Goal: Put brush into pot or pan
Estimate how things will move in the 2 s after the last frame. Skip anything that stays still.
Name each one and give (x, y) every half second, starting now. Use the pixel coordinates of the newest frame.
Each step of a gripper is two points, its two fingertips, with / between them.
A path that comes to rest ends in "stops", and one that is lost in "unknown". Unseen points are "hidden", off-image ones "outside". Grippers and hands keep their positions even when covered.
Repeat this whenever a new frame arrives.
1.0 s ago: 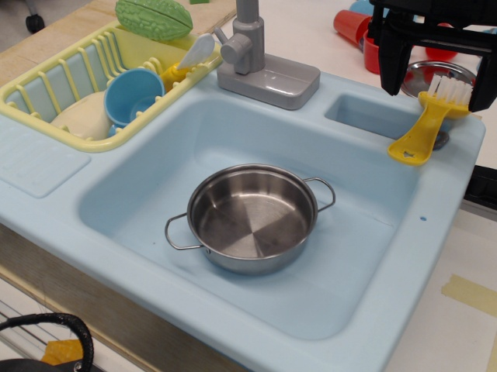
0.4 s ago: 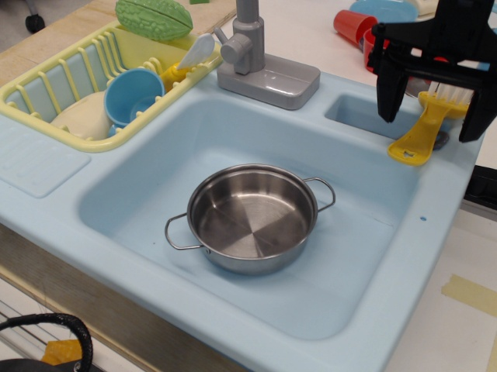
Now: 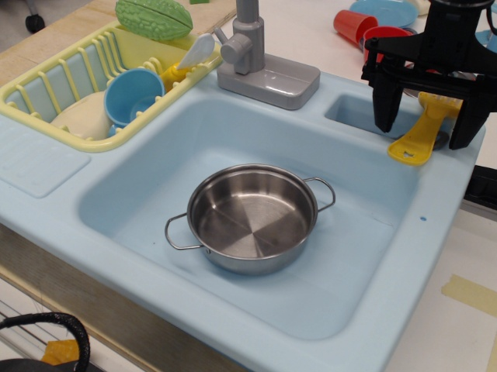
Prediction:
yellow dish brush: (431, 119) (434, 120) (427, 116) (343, 149) (269, 170)
black robot gripper: (384, 131)/(457, 148) (411, 141)/(449, 147) (401, 139)/(445, 144) (320, 171)/(364, 172) (248, 190)/(294, 186)

